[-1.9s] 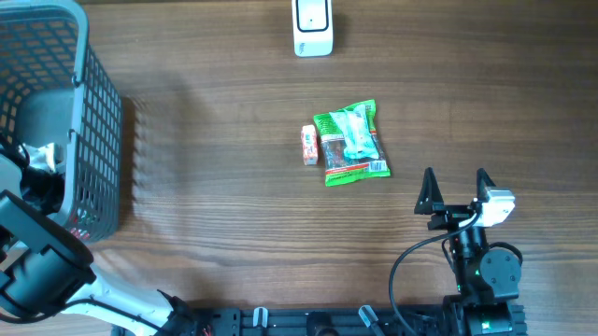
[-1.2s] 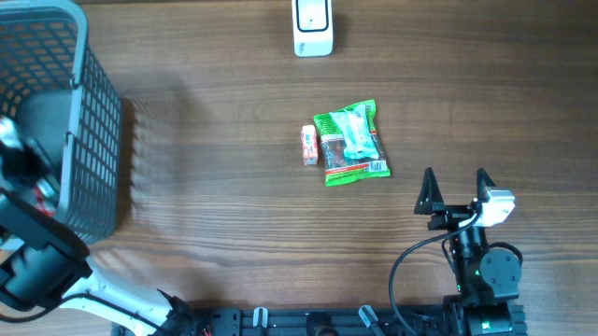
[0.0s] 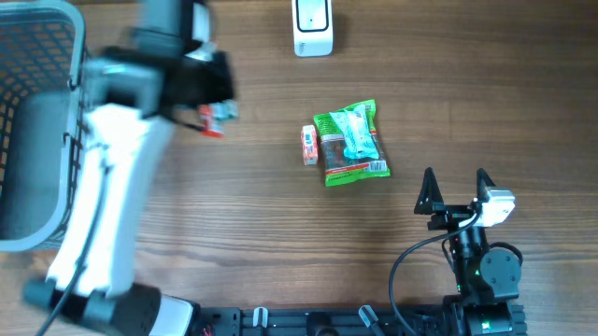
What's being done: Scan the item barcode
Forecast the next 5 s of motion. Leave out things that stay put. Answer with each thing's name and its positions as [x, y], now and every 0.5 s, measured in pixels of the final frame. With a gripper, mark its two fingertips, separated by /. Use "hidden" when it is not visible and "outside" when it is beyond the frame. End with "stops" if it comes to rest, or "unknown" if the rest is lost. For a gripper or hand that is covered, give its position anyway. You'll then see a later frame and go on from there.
red stick sachet: [207, 116] [269, 170] [275, 161] stops
slim dark green pack: [223, 106] [281, 163] [288, 159] stops
robot's left gripper: [221, 83]/[228, 82] [276, 155]/[284, 154] [255, 148]/[286, 143] [202, 112]/[249, 101] [152, 112]/[197, 91] stops
robot's right gripper: [429, 169]/[477, 169] [429, 169]/[477, 169] [429, 169]/[477, 169] [429, 169]/[477, 169] [429, 169]/[477, 169] [429, 169]/[477, 169] [429, 169]/[477, 169] [430, 173]/[480, 172] [466, 134]/[533, 134] [413, 97]/[413, 97] [353, 121]/[354, 121]

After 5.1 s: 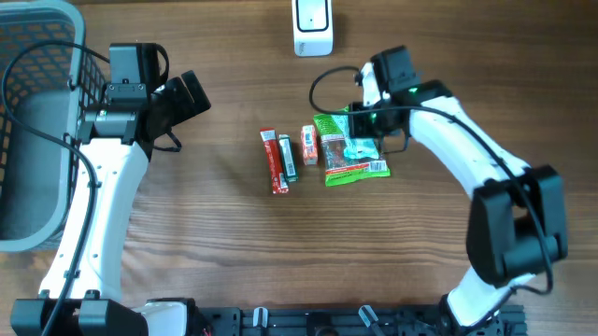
light teal packet: [355, 133] [353, 141] [354, 135] [355, 133] [356, 133] [357, 134] [356, 132] [355, 130] [353, 127] [354, 114] [355, 99]
robot's right gripper: [351, 129]/[352, 129] [340, 143]/[344, 143] [355, 147]/[358, 147] [361, 160]/[364, 159] [350, 122]/[354, 121] [332, 128]/[356, 124] [342, 139]/[368, 132] [352, 149]/[373, 141] [344, 149]/[367, 138] [349, 148]/[364, 141] [355, 135]/[360, 132]

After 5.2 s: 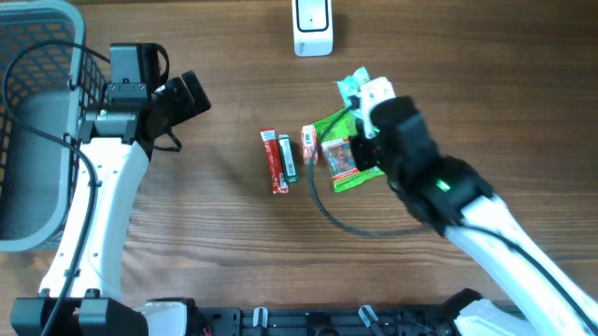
light teal packet: [356, 92] [355, 90] [323, 35] [304, 2] [320, 20] [316, 18] [316, 16] [335, 7] hidden [460, 4] [452, 19]
robot's right gripper: [359, 122]/[364, 120] [371, 121]/[376, 119] [313, 41]/[316, 40] outside [321, 26]/[321, 29] [315, 27]/[315, 30] [317, 23]/[317, 26] [333, 9]/[333, 11] outside outside [453, 22]/[452, 26]

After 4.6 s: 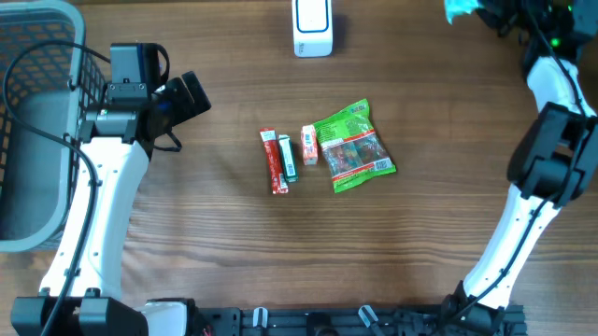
light teal packet: [460, 4] [449, 23] [491, 52] [479, 135] [469, 180] [463, 175] [463, 175] [464, 178] [464, 178] [464, 173] [464, 161]
robot's right gripper: outside [450, 31]/[449, 34] [488, 60]/[492, 63] [491, 157]/[496, 159] [456, 173]/[502, 181] [454, 143]/[473, 150] [439, 153]/[439, 153] [449, 153]/[456, 156] [439, 154]/[478, 175] [449, 150]/[483, 163] [446, 157]/[487, 172]

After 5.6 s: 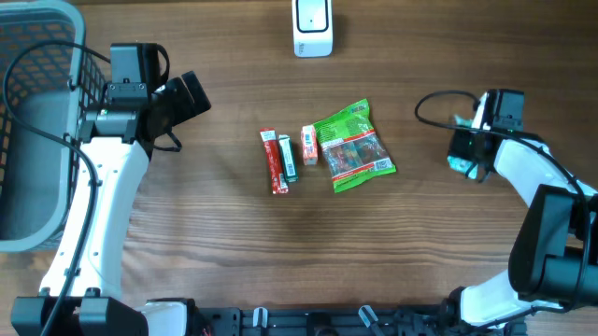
green snack bag: [354, 147] [354, 147] [354, 147] [354, 147] [354, 147] [354, 147] [354, 147] [354, 147] [361, 149] [367, 151] [372, 151]
robot's right gripper: [456, 142]/[475, 146] [457, 127]/[486, 129] [467, 129]/[470, 130] [457, 134]/[475, 139] [464, 155]/[473, 158] [439, 121]/[466, 128] [364, 148]/[388, 140] [350, 144]/[374, 131] [384, 156]/[403, 154] [364, 142]/[405, 136] [342, 158]/[364, 156]

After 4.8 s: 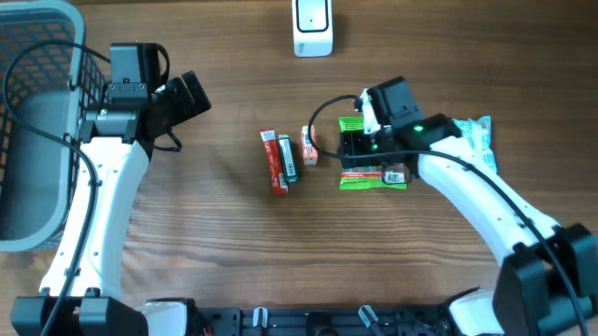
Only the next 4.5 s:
green snack bag: [371, 152] [372, 151] [372, 151] [387, 148] [397, 147] [401, 147] [396, 148] [388, 147] [385, 151] [383, 155]
robot's right gripper: [341, 152]/[369, 149] [345, 162]/[368, 160] [339, 165]/[362, 160] [371, 174]/[392, 169] [368, 158]/[393, 153] [376, 157]/[395, 154] [386, 165]/[387, 164] [373, 148]/[374, 148] [379, 164]/[389, 161] [358, 164]/[396, 154]

